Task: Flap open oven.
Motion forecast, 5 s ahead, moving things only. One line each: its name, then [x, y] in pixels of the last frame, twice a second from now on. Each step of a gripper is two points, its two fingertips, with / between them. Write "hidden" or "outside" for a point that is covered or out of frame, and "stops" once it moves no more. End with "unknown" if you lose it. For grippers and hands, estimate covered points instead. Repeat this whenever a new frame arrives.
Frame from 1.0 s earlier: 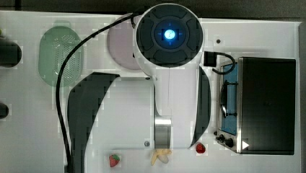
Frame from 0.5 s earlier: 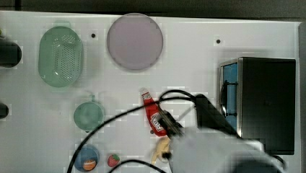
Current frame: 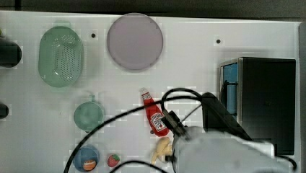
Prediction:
blue oven door with black handle: [229, 98] [229, 98] [229, 98] [229, 98] [229, 98] [229, 98] [224, 98] [216, 98] [209, 97] [205, 97] [202, 97]
gripper: [189, 142]/[176, 126] [189, 131]/[181, 123] [225, 114]/[215, 110] [252, 104]/[242, 102] [241, 105]/[233, 104] [238, 103]/[231, 102] [237, 100]/[229, 101] [225, 98]/[217, 98] [194, 97]/[188, 98] [186, 101]/[181, 102] [185, 95]/[181, 96]

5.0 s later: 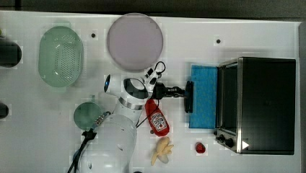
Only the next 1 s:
gripper: [185, 94]/[181, 96] [171, 89]/[166, 88] [163, 70]/[157, 66]

